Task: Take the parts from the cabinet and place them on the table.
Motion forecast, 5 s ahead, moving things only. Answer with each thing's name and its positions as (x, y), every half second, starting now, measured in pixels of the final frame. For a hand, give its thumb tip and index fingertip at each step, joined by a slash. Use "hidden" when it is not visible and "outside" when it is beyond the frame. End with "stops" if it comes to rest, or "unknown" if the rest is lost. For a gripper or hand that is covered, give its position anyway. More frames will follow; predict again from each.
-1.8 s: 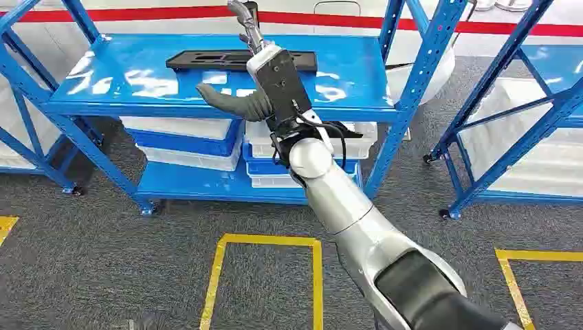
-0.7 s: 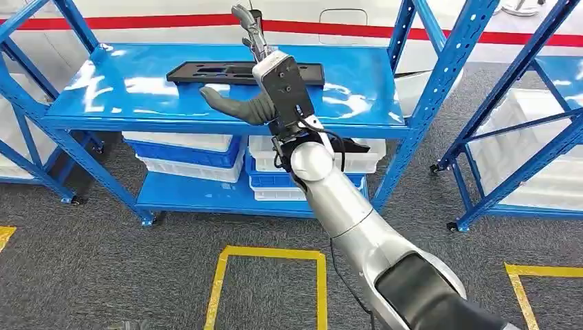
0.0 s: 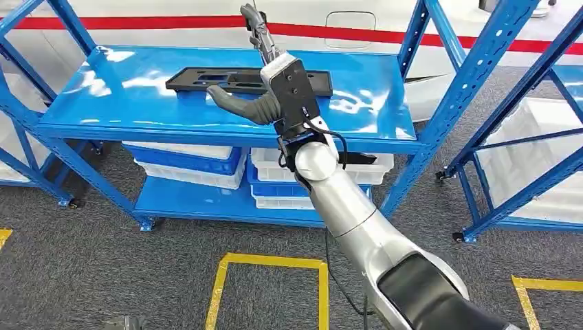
black plastic panel with cutouts: (250, 81) (254, 93) (246, 110) (244, 128) (238, 145) (239, 151) (244, 153) (250, 153) (256, 153) (262, 152) (271, 146)
right robot hand: (210, 88)/(242, 7) (221, 87)/(257, 7) (227, 86)/(264, 7) (230, 90)/(268, 12) (238, 90)/(274, 15) (237, 91)/(273, 16) (246, 99)/(278, 22) (233, 133)/(245, 65) (221, 167)/(212, 107) (227, 186)/(208, 135) (291, 160)/(289, 123)

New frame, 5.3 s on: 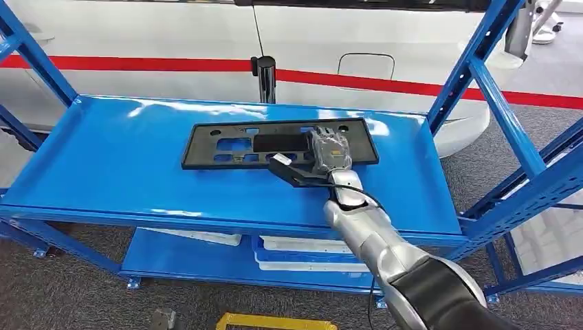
black plastic panel with cutouts: (281, 144) (283, 148) (260, 139) (216, 93) (180, 132) (166, 154) (160, 153) (153, 149) (155, 151) (161, 153) (164, 148)
right robot hand: (309, 160)/(309, 132) (313, 160)/(305, 134) (310, 157)/(303, 134) (314, 117)/(304, 87) (324, 122)/(307, 71) (321, 135)/(302, 82) (319, 132)/(297, 80) (313, 128)/(291, 74) (316, 129)/(294, 75) (321, 133)/(300, 80) (325, 135)/(306, 83)

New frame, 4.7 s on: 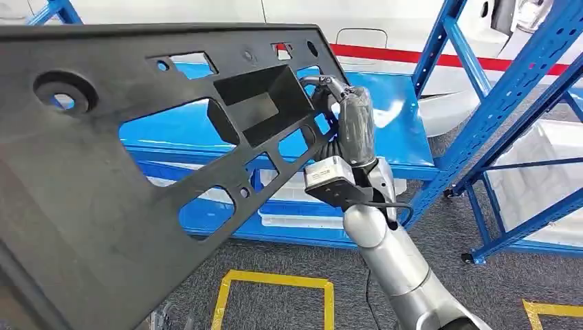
black plastic panel with cutouts: (162, 153) (165, 144) (169, 138) (175, 141) (185, 140) (199, 138) (214, 127) (233, 133) (255, 142) (273, 148) (279, 149)
right robot hand: (322, 135)/(302, 81) (328, 135)/(309, 84) (332, 136)/(315, 87) (336, 139)/(320, 92) (339, 144)/(324, 99) (342, 150)/(327, 106) (345, 154)/(331, 111) (352, 160)/(338, 118) (361, 167)/(346, 127) (367, 173)/(353, 133) (370, 175)/(356, 136)
left robot hand: (191, 314)/(169, 303) (192, 315)/(171, 304) (193, 314)/(173, 303) (195, 306)/(175, 296) (195, 299)/(175, 290) (195, 296)/(175, 286) (195, 296)/(174, 284) (197, 297)/(176, 285) (199, 298)/(179, 287) (201, 301)/(181, 289) (201, 305)/(182, 292)

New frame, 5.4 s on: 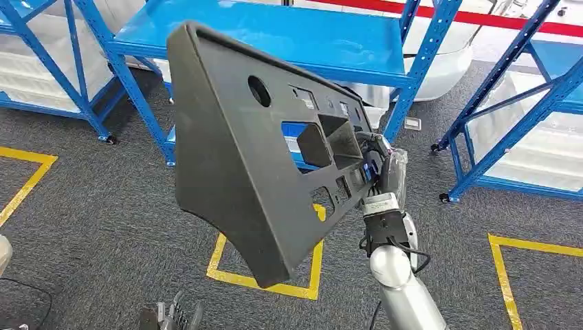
black plastic panel with cutouts: (271, 149) (270, 155) (269, 161) (265, 168) (259, 176) (256, 179) (259, 180) (265, 179) (272, 177) (278, 165) (254, 162)
right robot hand: (369, 175)/(355, 137) (371, 178)/(357, 139) (372, 181)/(359, 141) (373, 183)/(359, 143) (371, 184)/(356, 144) (368, 184)/(353, 144) (366, 187)/(351, 147) (365, 191)/(351, 151) (365, 192)/(351, 153) (365, 187)/(352, 148) (360, 174)/(344, 133)
left robot hand: (200, 305)/(180, 293) (198, 311)/(180, 302) (196, 317)/(180, 312) (195, 320)/(180, 318) outside outside outside outside outside outside outside
human hand on the left: outside outside outside outside outside outside (4, 11)/(13, 18) (38, 8)/(47, 14) (96, 4)/(105, 6) outside outside
human hand on the right: outside outside outside (55, 154)/(50, 168) (98, 133)/(92, 145) (129, 119)/(123, 130) outside outside outside outside outside

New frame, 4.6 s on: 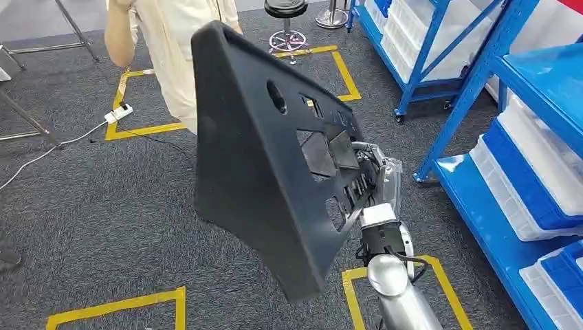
black plastic panel with cutouts: (279, 160) (248, 162) (246, 132) (219, 137) (203, 132) (184, 137) (179, 123) (174, 108) (178, 101) (171, 101) (171, 92)
right robot hand: (365, 184)/(352, 145) (359, 171)/(343, 130) (353, 159)/(337, 118) (343, 157)/(325, 115) (333, 152)/(314, 112) (324, 149)/(304, 109) (319, 144)/(300, 105) (318, 139)/(299, 102) (322, 137)/(305, 100) (323, 126)/(306, 87) (321, 119)/(304, 82)
human hand on the left: outside outside outside outside outside (453, 0)/(466, 2) (479, 0)/(493, 2) (512, 0)/(530, 3) outside outside outside
human hand on the right: outside outside outside (364, 113)/(354, 116) (398, 123)/(387, 126) (443, 146)/(430, 146) (484, 170)/(467, 166) (521, 201)/(504, 193) (563, 242)/(547, 231) outside outside

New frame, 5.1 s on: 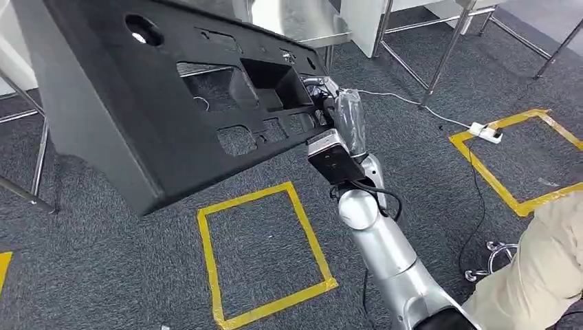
black plastic panel with cutouts: (171, 89) (211, 98) (321, 55) (387, 41) (395, 55) (413, 46) (408, 46) (396, 49) (395, 48) (397, 46) (397, 44)
right robot hand: (321, 119)/(303, 81) (341, 115)/(325, 76) (424, 86)/(412, 46) (476, 77)/(465, 36) (485, 88)/(474, 46) (503, 85)/(493, 42) (497, 85)/(488, 43) (485, 86)/(476, 45) (482, 86)/(473, 46) (481, 85)/(473, 47) (475, 88)/(467, 51)

